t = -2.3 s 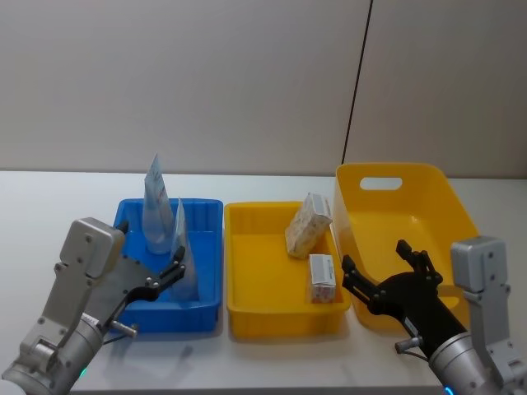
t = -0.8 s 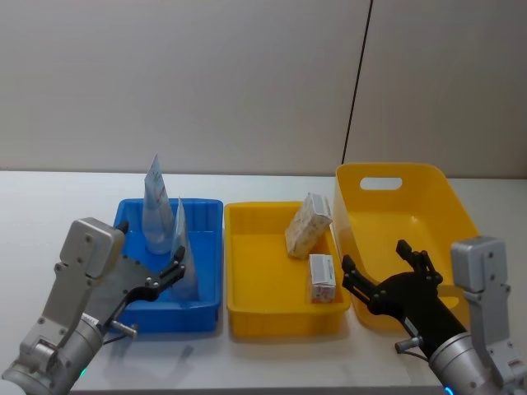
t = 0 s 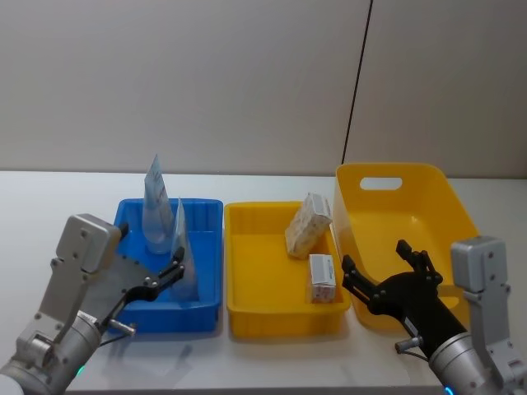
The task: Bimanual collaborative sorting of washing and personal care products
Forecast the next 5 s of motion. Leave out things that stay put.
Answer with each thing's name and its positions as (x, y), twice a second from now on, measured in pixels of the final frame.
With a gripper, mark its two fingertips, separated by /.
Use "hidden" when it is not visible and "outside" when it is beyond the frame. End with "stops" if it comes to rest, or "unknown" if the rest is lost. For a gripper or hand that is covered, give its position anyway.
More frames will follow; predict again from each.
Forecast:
light blue and white cleanser tube: (184, 257) (184, 257) (184, 257) (182, 255) (178, 251) (172, 248) (167, 243) (160, 226) (156, 186) (189, 180) (231, 202)
robot's left gripper: (127, 226)/(180, 252) (142, 237)/(192, 260) (160, 246)/(207, 266) (152, 244)/(197, 261) (149, 235)/(193, 248) (158, 233)/(187, 241) (165, 234)/(179, 238) (157, 214)/(171, 217) (153, 171)/(167, 175) (190, 167)/(203, 173) (234, 188)/(245, 196)

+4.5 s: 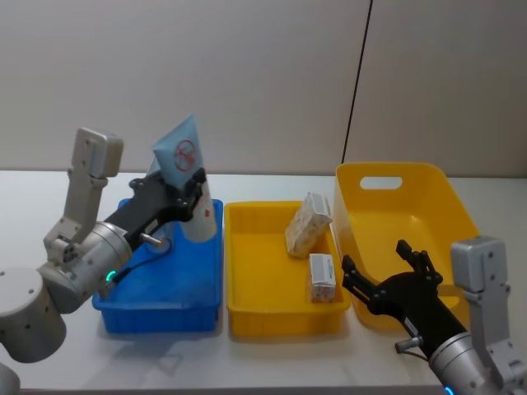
light blue and white cleanser tube: (189, 180) (231, 202) (253, 222) (258, 227) (263, 231) (263, 232) (266, 230) (273, 226) (279, 222) (321, 199) (390, 167)
robot's left gripper: (190, 167)/(203, 173) (234, 188)/(245, 196) (260, 209)/(270, 218) (267, 215)/(277, 225) (269, 217)/(279, 228) (270, 218)/(280, 229) (270, 218)/(280, 229) (270, 218)/(280, 229) (264, 210)/(290, 236) (259, 206)/(293, 242) (259, 206)/(293, 242)
robot's right gripper: (345, 258)/(398, 242) (345, 258)/(398, 242) (332, 262)/(384, 243) (290, 276)/(338, 251) (270, 285)/(315, 255) (243, 275)/(286, 242) (230, 273)/(267, 243) (229, 268)/(255, 247) (236, 262)/(262, 242) (281, 226)/(308, 210) (354, 181)/(385, 170)

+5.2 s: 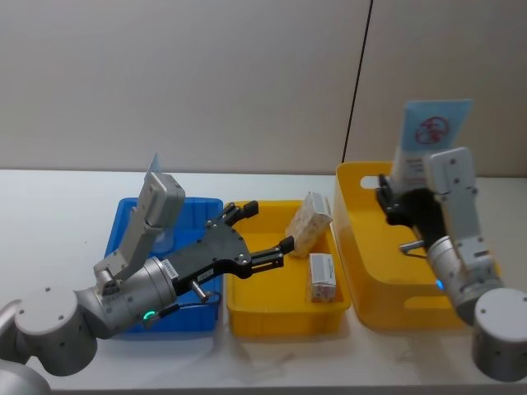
light blue and white cleanser tube: (423, 159) (455, 167) (458, 192) (444, 216) (436, 234) (420, 243) stops
robot's left gripper: (259, 206)/(293, 242) (259, 206)/(293, 242) (259, 206)/(293, 242) (259, 206)/(293, 241) (259, 206)/(293, 241) (259, 206)/(293, 241) (259, 206)/(293, 242) (244, 210)/(280, 244) (212, 216)/(253, 247) (177, 221)/(223, 250) (141, 224)/(192, 251)
robot's right gripper: (384, 175)/(415, 165) (415, 191)/(446, 184) (418, 221)/(448, 215) (419, 231)/(448, 226) (410, 236)/(458, 228) (410, 237)/(459, 228) (404, 214)/(453, 206) (398, 206)/(447, 197) (374, 229)/(425, 216) (348, 254)/(401, 238) (345, 258)/(398, 242)

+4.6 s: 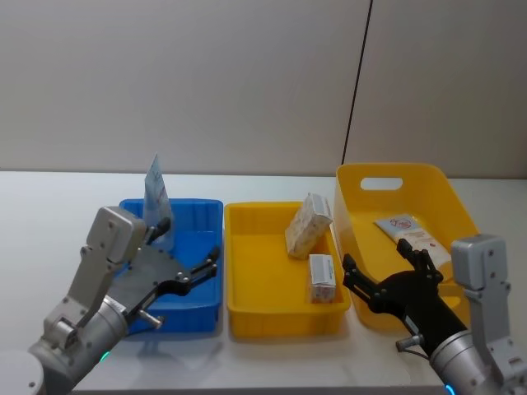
robot's left gripper: (170, 222)/(217, 250) (135, 224)/(187, 251) (128, 224)/(181, 251) stops
robot's right gripper: (346, 257)/(399, 241) (345, 258)/(398, 242) (346, 260)/(398, 244) (345, 288)/(396, 270) (331, 311)/(380, 293) (318, 307)/(367, 291) (304, 294)/(353, 281) (297, 283)/(346, 272) (296, 278)/(339, 269) (306, 275)/(326, 271) (307, 269)/(322, 266)

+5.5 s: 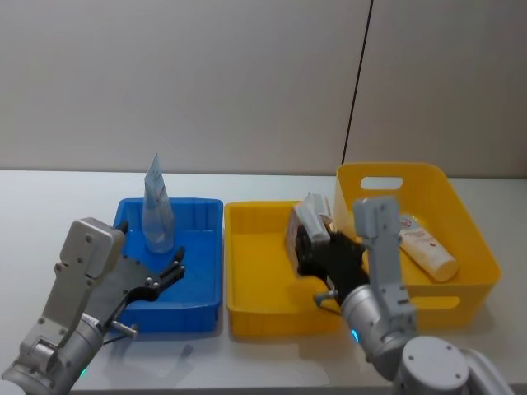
pink patterned tissue pack: (307, 239) (336, 166) (397, 127) (442, 143) (451, 188) (440, 231) (433, 255) (432, 269) (432, 283) (429, 289) (424, 289)
robot's right gripper: (301, 227)/(317, 224) (327, 151)/(345, 150) (400, 107)/(419, 108) (449, 128)/(468, 129) (451, 175)/(469, 175) (432, 225)/(449, 224) (416, 246)/(447, 243) (404, 251)/(456, 248) (405, 223)/(458, 221) (410, 181)/(465, 181) (394, 198)/(448, 194)

